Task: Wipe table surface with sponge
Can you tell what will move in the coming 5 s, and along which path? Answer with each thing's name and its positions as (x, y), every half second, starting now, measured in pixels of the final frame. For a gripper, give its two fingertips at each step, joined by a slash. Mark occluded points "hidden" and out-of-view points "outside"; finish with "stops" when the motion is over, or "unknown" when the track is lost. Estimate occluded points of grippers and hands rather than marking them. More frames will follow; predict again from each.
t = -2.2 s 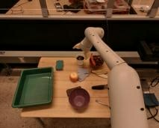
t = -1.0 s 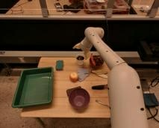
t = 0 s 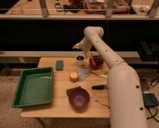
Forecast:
robot's right gripper: (85, 58)/(73, 49) (76, 56)/(62, 51) (69, 55)/(55, 57) (71, 55)/(56, 57) (66, 57)/(52, 59) (62, 60)/(48, 62) (62, 61)/(48, 62) (63, 63)/(50, 63) (64, 64)/(50, 64) (63, 65)/(52, 65) (62, 66)/(53, 66)

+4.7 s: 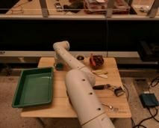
green sponge: (60, 65) (60, 65) (64, 66) (62, 70) (62, 71) (64, 74) (65, 77) stops
robot's right gripper: (62, 66)/(53, 66) (63, 64)/(55, 65) (68, 65)/(59, 67) (65, 69)/(56, 71) (64, 69)/(57, 70) (63, 71)/(60, 72) (63, 76)/(61, 76) stops

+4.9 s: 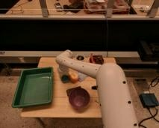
green sponge: (65, 78) (65, 77) (67, 77) (70, 78) (66, 82) (62, 86) (57, 89) (64, 82) (69, 78) (75, 83) (73, 84)
red-yellow apple: (74, 77) (74, 77) (75, 78) (79, 79) (80, 82) (82, 84) (83, 86) (83, 85) (83, 85) (85, 85) (82, 84)
green plastic tray: (35, 87) (35, 87) (35, 87) (35, 87) (33, 87) (32, 87) stops
purple bowl: (79, 99) (79, 99) (79, 99) (79, 99) (80, 100) (80, 101) (80, 102) stops
dark rectangular block: (74, 91) (74, 91) (74, 91) (74, 91) (74, 93) (74, 94) (74, 95) (74, 95) (74, 95) (74, 95) (72, 96)
robot's right gripper: (63, 77)/(60, 77) (63, 76)/(60, 76) (64, 75)/(61, 76) (68, 77)/(65, 77) (69, 83)/(67, 83) (62, 89)/(60, 90) (54, 88)/(52, 89) (60, 80)/(57, 81) (68, 75)/(65, 76) (73, 80)/(71, 80) (73, 85)/(70, 85)

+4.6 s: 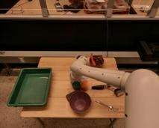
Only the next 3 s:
green sponge: (76, 84) (72, 84) (67, 84) (64, 84) (69, 82) (74, 81) (77, 80)
red-yellow apple: (85, 85) (82, 83) (78, 81) (76, 80) (79, 83) (81, 86) (83, 88)
dark rectangular block: (74, 95) (72, 96) (70, 97) (69, 98) stops
robot's right gripper: (74, 82)/(71, 82) (71, 86)/(69, 86) (62, 87)/(60, 88) (61, 82)/(58, 83) (63, 77)/(61, 77) (73, 75)/(70, 76) (74, 80)/(71, 80)

